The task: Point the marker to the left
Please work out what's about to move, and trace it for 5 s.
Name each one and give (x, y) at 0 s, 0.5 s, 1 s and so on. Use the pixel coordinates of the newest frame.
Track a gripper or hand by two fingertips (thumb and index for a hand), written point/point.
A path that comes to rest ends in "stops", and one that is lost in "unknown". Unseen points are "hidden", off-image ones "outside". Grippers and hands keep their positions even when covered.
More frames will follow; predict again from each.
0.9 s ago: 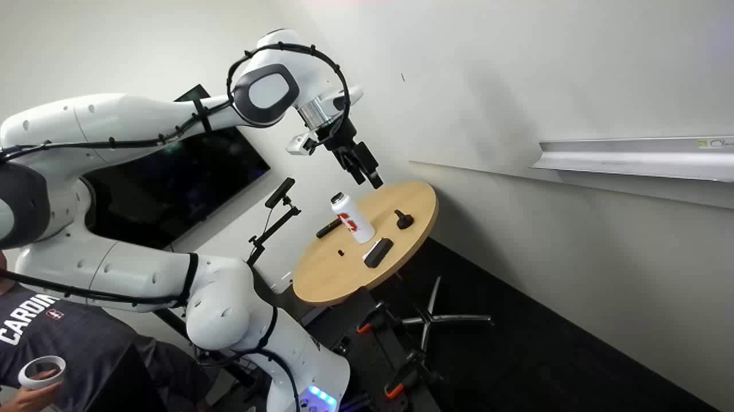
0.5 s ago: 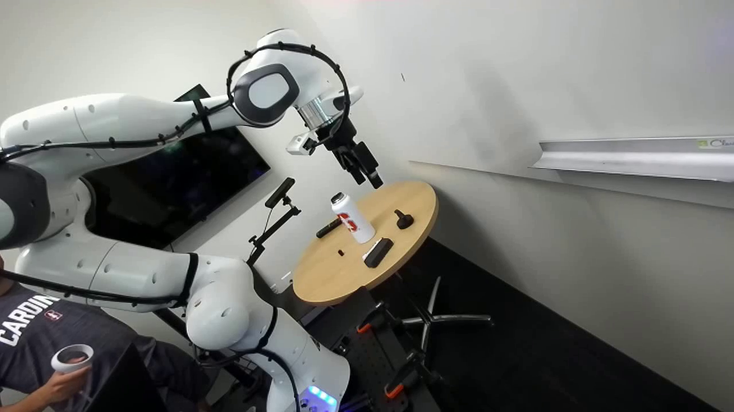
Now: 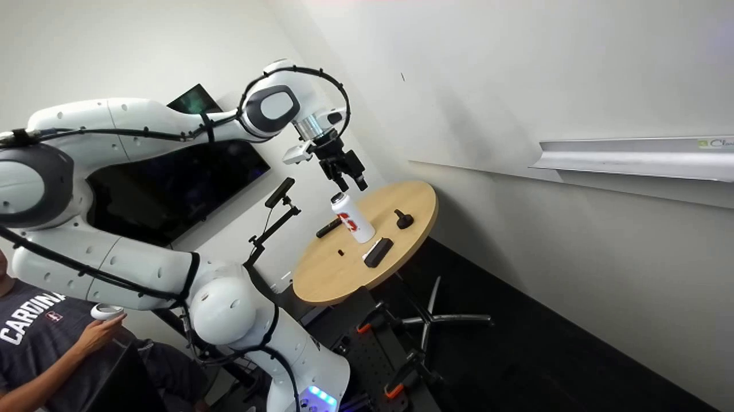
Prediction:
human hand: (104, 318)/(125, 316) (67, 326)/(84, 325) (49, 367)/(64, 377) (62, 366)/(77, 370) (67, 367)/(82, 370) (66, 370)/(81, 375) (66, 373)/(80, 380) (68, 376)/(82, 384) (72, 378)/(86, 386) (67, 382)/(81, 390) (64, 383)/(77, 391)
gripper: (365, 189)/(347, 190) (349, 196)/(331, 201) (351, 196)/(333, 201) (352, 214)/(336, 217) (357, 232)/(341, 235) (355, 234)/(339, 235) (358, 234)/(344, 234) (367, 242)/(353, 242) (370, 248)/(357, 247) (372, 252)/(360, 249) (372, 252)/(366, 251)

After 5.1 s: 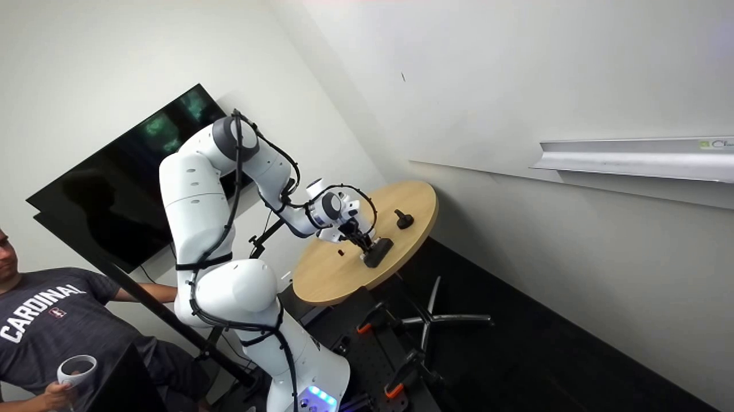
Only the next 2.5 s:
white marker: (369, 250) (363, 253) (338, 264) stops
human hand: (63, 383)/(77, 391) (9, 381)/(22, 386) (7, 376)/(20, 376) (10, 374)/(24, 374) (13, 373)/(28, 373) (16, 372)/(32, 372)
gripper: (371, 251)/(367, 250) (365, 254)/(362, 254) (344, 268)/(340, 269) (338, 267)/(334, 270) (345, 264)/(341, 267) (348, 264)/(341, 269)

